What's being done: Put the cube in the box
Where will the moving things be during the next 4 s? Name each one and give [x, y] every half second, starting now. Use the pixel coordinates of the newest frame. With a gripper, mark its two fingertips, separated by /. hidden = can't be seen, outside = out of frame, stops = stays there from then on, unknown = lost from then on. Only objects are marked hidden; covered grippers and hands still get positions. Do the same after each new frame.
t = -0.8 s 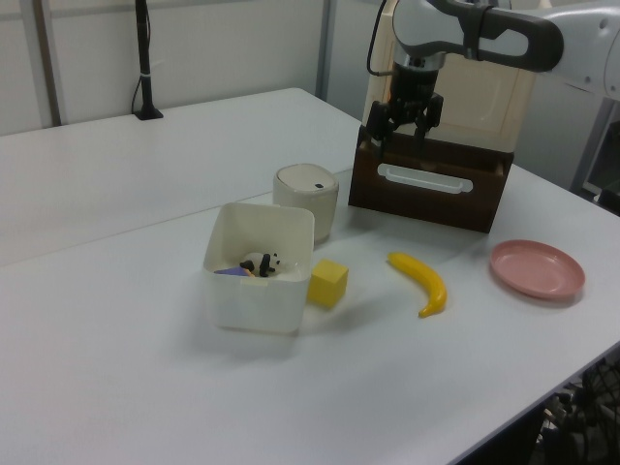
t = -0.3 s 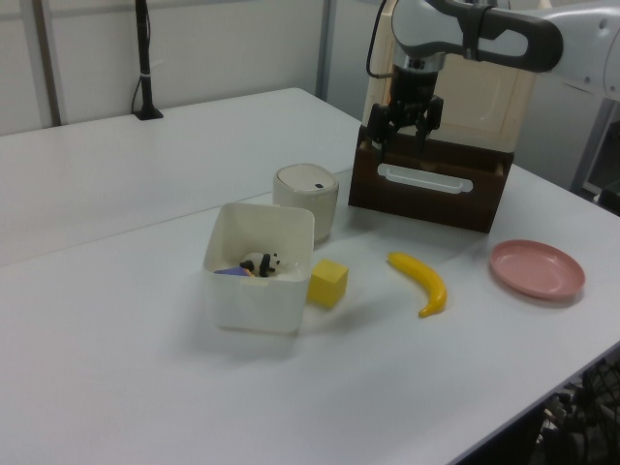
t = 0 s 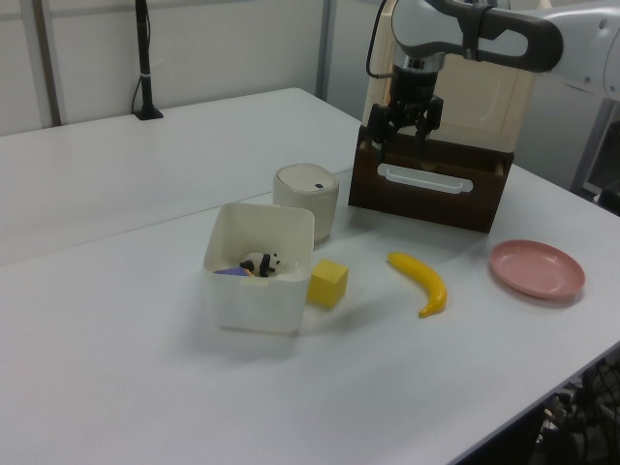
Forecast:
yellow cube: [327, 283] [327, 283] [327, 283] [327, 283] [327, 283] [327, 284] [341, 243] [317, 210] [286, 243]
gripper: [416, 152]/[380, 160] [409, 164]/[374, 174] [379, 198]/[357, 214] [354, 235]/[336, 255] [347, 261]/[332, 284] [338, 281]/[327, 301] [355, 252]/[347, 268] [337, 189]/[325, 201] [289, 225]/[271, 242]

